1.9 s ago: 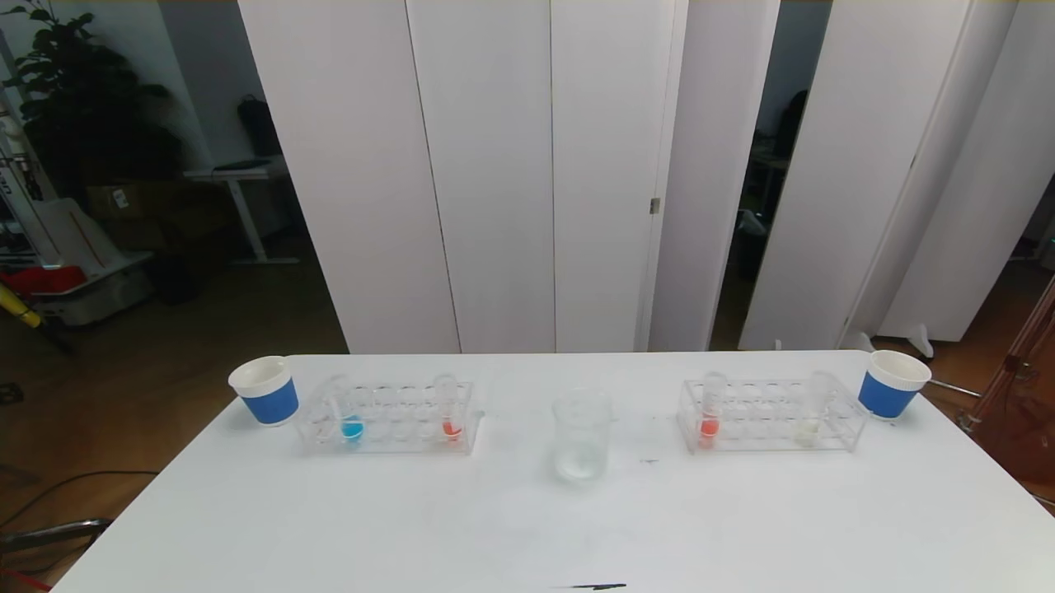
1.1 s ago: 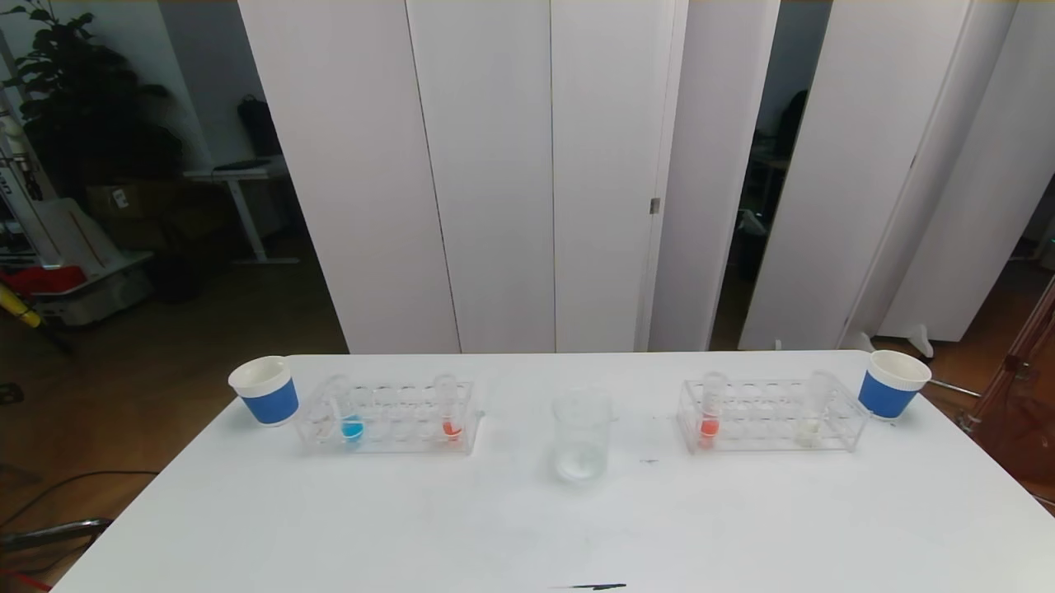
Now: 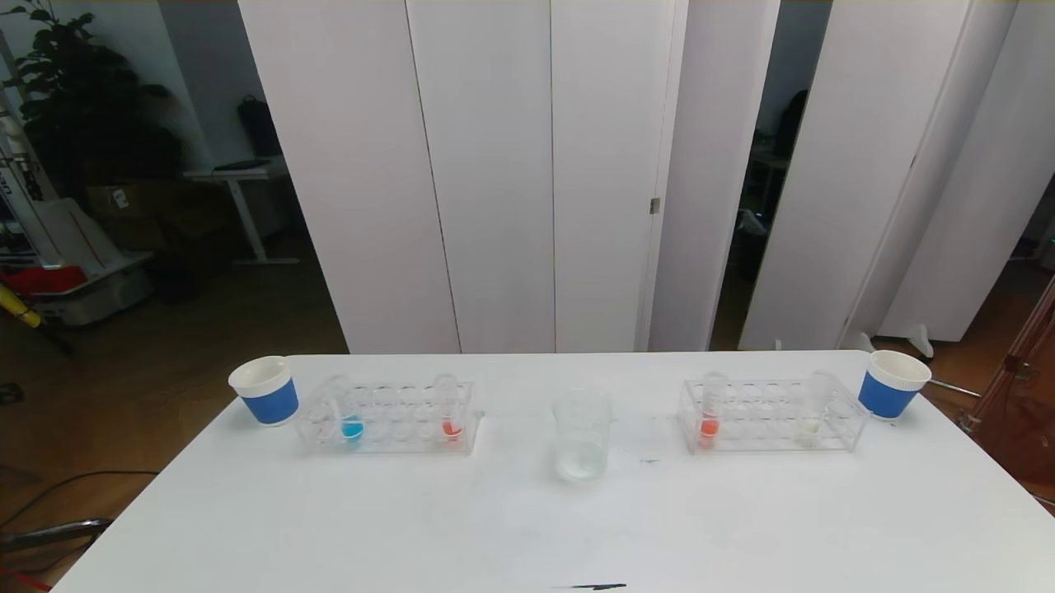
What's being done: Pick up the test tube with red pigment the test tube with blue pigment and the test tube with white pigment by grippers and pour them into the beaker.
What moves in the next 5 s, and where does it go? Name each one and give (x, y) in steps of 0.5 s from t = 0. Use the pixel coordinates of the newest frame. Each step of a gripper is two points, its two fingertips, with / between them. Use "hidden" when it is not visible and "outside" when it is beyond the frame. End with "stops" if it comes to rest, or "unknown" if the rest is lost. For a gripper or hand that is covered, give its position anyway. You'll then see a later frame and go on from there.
right gripper: outside outside outside (803, 298)/(857, 310) (759, 344)/(816, 353) (711, 391)/(770, 397) (691, 394)/(747, 395) (674, 389)/(732, 390) (677, 388)/(726, 389) (694, 386)/(724, 388) (695, 382)/(725, 385)

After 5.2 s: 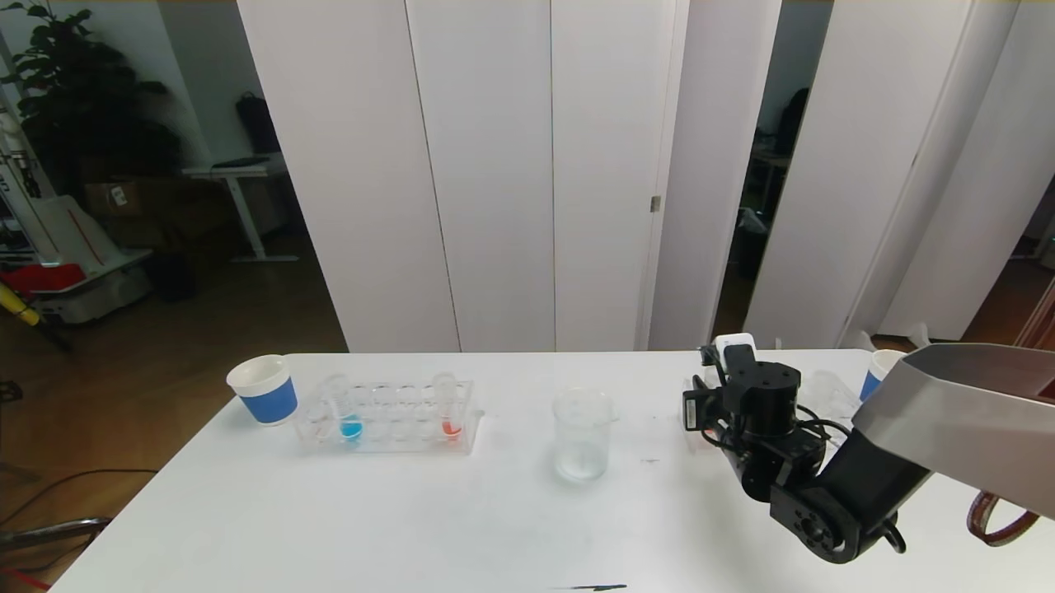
test tube with red pigment: (714, 405) (721, 355) (702, 269) (682, 224) (659, 236) (627, 268) (611, 295) (606, 313) (608, 319) stops
right gripper: (696, 381)/(725, 384) (699, 335)/(731, 338) (678, 249)/(710, 250) (650, 207)/(676, 202) (629, 230)/(644, 212) (597, 273)/(608, 247) (583, 306)/(590, 277) (581, 324)/(585, 295) (585, 328)/(586, 302) (586, 332)/(584, 309) (582, 334)/(579, 313)

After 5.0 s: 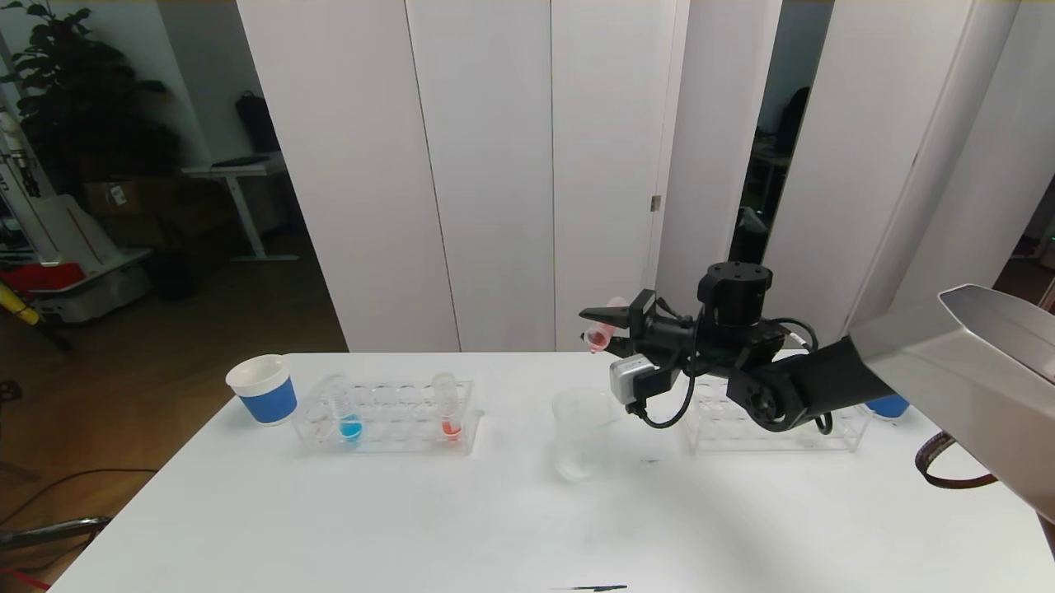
test tube with red pigment: (605, 324) (604, 319) (603, 312) (600, 302) (599, 295) (606, 255) hidden (664, 295) (684, 282) (733, 256) (864, 213)
right gripper: (582, 334)/(579, 313) (581, 330)/(577, 309) (578, 325)/(574, 304) (575, 316)/(571, 298) (573, 307)/(570, 288) (583, 263)/(583, 237) (613, 248)/(626, 222) (634, 273)/(658, 259) (662, 268)/(691, 264) (715, 235)/(747, 237) (848, 190)/(881, 196)

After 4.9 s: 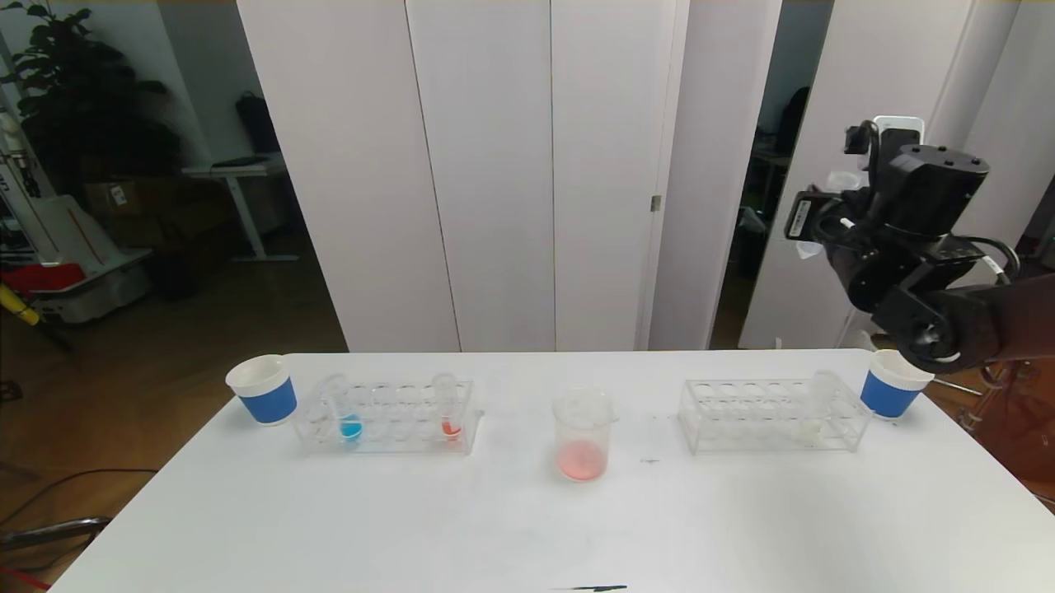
test tube with red pigment: (826, 214) (968, 211) (959, 273) (936, 322) (913, 354) (907, 367) (903, 378) stops
right gripper: (811, 191)/(844, 196) (950, 188)/(985, 194) (945, 250)/(978, 257) (924, 297)/(952, 303) (907, 328)/(935, 334) (888, 333)/(934, 340) (874, 337)/(933, 344) (882, 318)/(940, 325) (918, 229)/(973, 236) (1017, 163)/(1053, 176) outside

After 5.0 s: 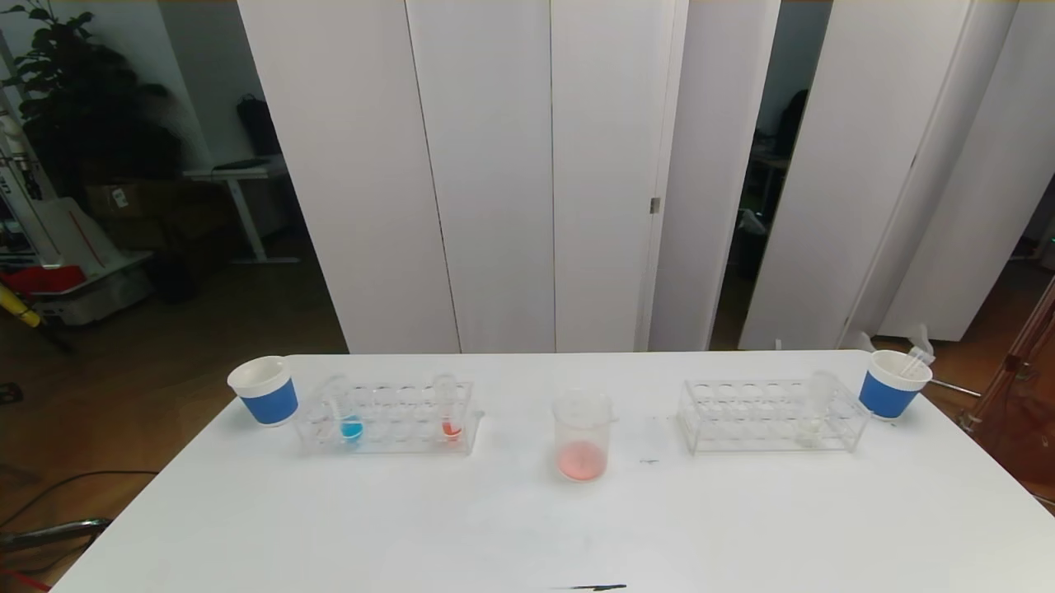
left gripper: outside outside outside outside outside outside outside outside outside (99, 366)/(58, 371) (256, 329)/(204, 343)

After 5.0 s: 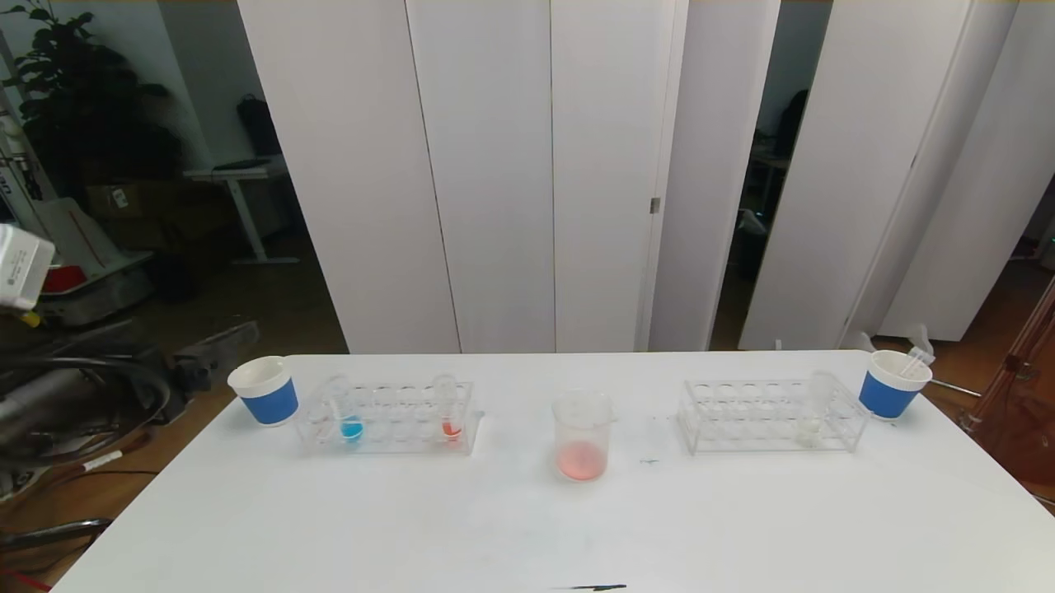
test tube with blue pigment: (345, 410) (345, 410) (345, 410) (345, 410) (345, 410) (345, 410) (344, 409) (343, 408) (341, 407) (336, 383) (328, 349)
left gripper: (256, 329)/(204, 343) (316, 363)/(260, 372) (353, 384)/(294, 391) (360, 394)/(301, 398) (365, 388)/(305, 392) (367, 385)/(309, 390) (365, 385)/(314, 390) (361, 384)/(319, 389) (357, 382)/(325, 387) (352, 358)/(321, 364) (347, 326)/(313, 332)

